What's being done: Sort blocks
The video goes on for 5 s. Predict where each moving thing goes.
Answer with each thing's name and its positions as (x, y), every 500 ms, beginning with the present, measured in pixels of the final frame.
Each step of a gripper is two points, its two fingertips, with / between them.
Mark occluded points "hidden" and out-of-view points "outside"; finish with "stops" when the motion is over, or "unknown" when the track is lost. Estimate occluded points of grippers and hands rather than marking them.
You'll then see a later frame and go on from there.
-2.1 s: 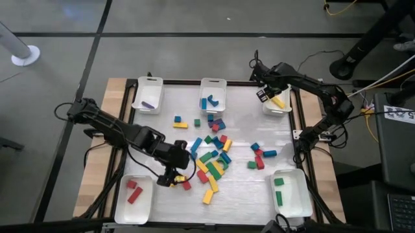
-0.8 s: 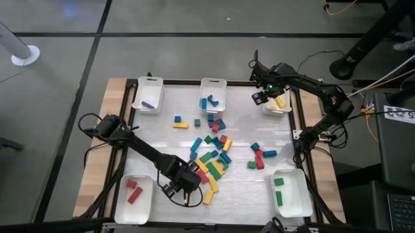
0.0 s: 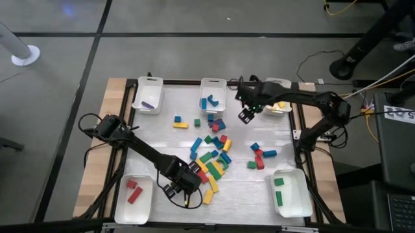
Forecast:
robot's left gripper: (191, 181)/(185, 186) (191, 181)/(184, 187) (190, 181)/(184, 186) (189, 182)/(185, 185) (184, 177)/(181, 182) (158, 176)/(158, 182) (132, 195)/(134, 201) (129, 198)/(133, 206) stops
robot's right gripper: (247, 115)/(254, 109) (232, 139)/(236, 130) (230, 161)/(232, 151) (227, 167)/(229, 156) (223, 176)/(222, 164) (215, 191)/(210, 180) (215, 196)/(209, 187) (213, 201)/(206, 192) (213, 201)/(206, 193) (212, 199)/(206, 191) (210, 199)/(205, 189)

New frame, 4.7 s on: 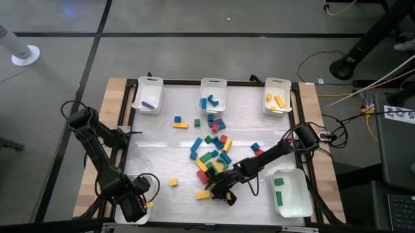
yellow rectangular block: (204, 195) (204, 195) (202, 194) (202, 193) (200, 189) (202, 165) hidden hidden hidden hidden hidden
robot's left gripper: (131, 198)/(136, 207) (131, 198)/(136, 207) (131, 198)/(136, 206) (132, 198)/(137, 206) (131, 198)/(134, 207) (157, 178)/(156, 188) (177, 145)/(176, 155) (179, 119)/(179, 128) (183, 106)/(183, 114) (184, 104)/(186, 112) (176, 112)/(179, 119)
robot's right gripper: (211, 199)/(205, 190) (210, 199)/(205, 189) (208, 196)/(204, 186) (205, 196)/(201, 186) (203, 193)/(200, 187) (208, 168)/(206, 162) (229, 125)/(230, 118) (251, 103)/(252, 97) (276, 88)/(280, 84) (278, 100)/(282, 95) (275, 99)/(279, 94)

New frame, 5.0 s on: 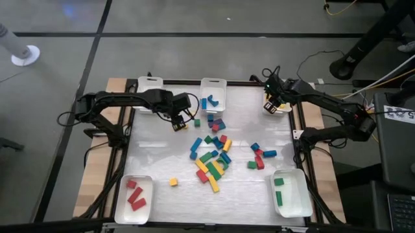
robot's left gripper: (176, 112)/(179, 119) (175, 114)/(181, 119) (172, 116)/(179, 120) (173, 116)/(180, 119) (175, 116)/(182, 119) (175, 118)/(182, 121) (179, 117)/(183, 120) (190, 115)/(193, 118) (210, 101)/(213, 104) (209, 97)/(213, 103) (207, 100)/(212, 106)
robot's right gripper: (275, 99)/(279, 94) (275, 98)/(279, 94) (275, 98)/(280, 93) (273, 100)/(280, 94) (271, 102)/(279, 94) (270, 101)/(278, 94) (265, 106)/(272, 99) (256, 109)/(262, 103) (242, 117)/(245, 109) (234, 137)/(235, 126) (231, 149)/(227, 138)

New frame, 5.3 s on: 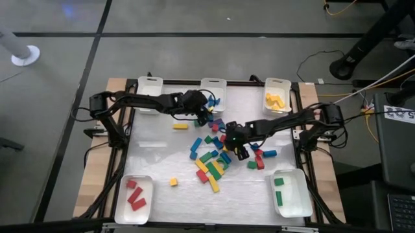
robot's left gripper: (204, 105)/(208, 111) (203, 113)/(206, 120) (199, 125)/(202, 132) (195, 132)/(198, 140) (189, 133)/(192, 141) (190, 133)/(193, 141) stops
robot's right gripper: (230, 150)/(226, 139) (231, 152)/(227, 141) (230, 150)/(229, 145) (230, 151)/(229, 146) (231, 148)/(229, 142) (243, 134)/(241, 128) (258, 124)/(258, 118) (271, 103)/(272, 97) (282, 97)/(285, 92) (277, 98)/(281, 92) (275, 99)/(281, 91)

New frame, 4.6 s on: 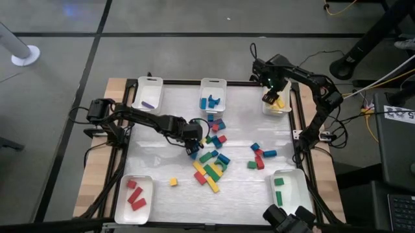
robot's left gripper: (190, 134)/(194, 141) (192, 135)/(196, 141) (195, 121)/(202, 125) (194, 119)/(201, 122) (193, 119)/(201, 121) (193, 120)/(200, 122) (193, 120)/(200, 123) (193, 120)/(198, 123) (193, 120)/(197, 122) (198, 125)/(201, 128) (197, 130)/(199, 134)
robot's right gripper: (277, 99)/(281, 92) (275, 98)/(281, 91) (275, 98)/(280, 91) (273, 98)/(279, 91) (272, 98)/(278, 91) (272, 98)/(278, 91) (272, 98)/(278, 91) (272, 98)/(278, 91) (263, 105)/(269, 99) (244, 120)/(246, 112) (207, 141)/(204, 132)

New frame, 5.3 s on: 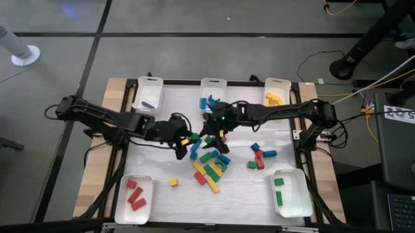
robot's left gripper: (195, 135)/(196, 140) (194, 140)/(196, 145) (195, 140)/(196, 145) (196, 140)/(197, 145) (196, 140)/(197, 145) (196, 139)/(197, 144) (196, 139)/(197, 144) (196, 137)/(197, 147) (189, 135)/(189, 146) (183, 135)/(184, 146) (186, 139)/(187, 149)
robot's right gripper: (202, 150)/(198, 140) (199, 153)/(197, 142) (196, 151)/(194, 140) (196, 151)/(194, 141) (196, 149)/(194, 143) (196, 149)/(195, 143) (196, 149)/(195, 143) (196, 149)/(195, 143) (207, 155)/(206, 150) (240, 172)/(240, 167) (271, 170)/(271, 163)

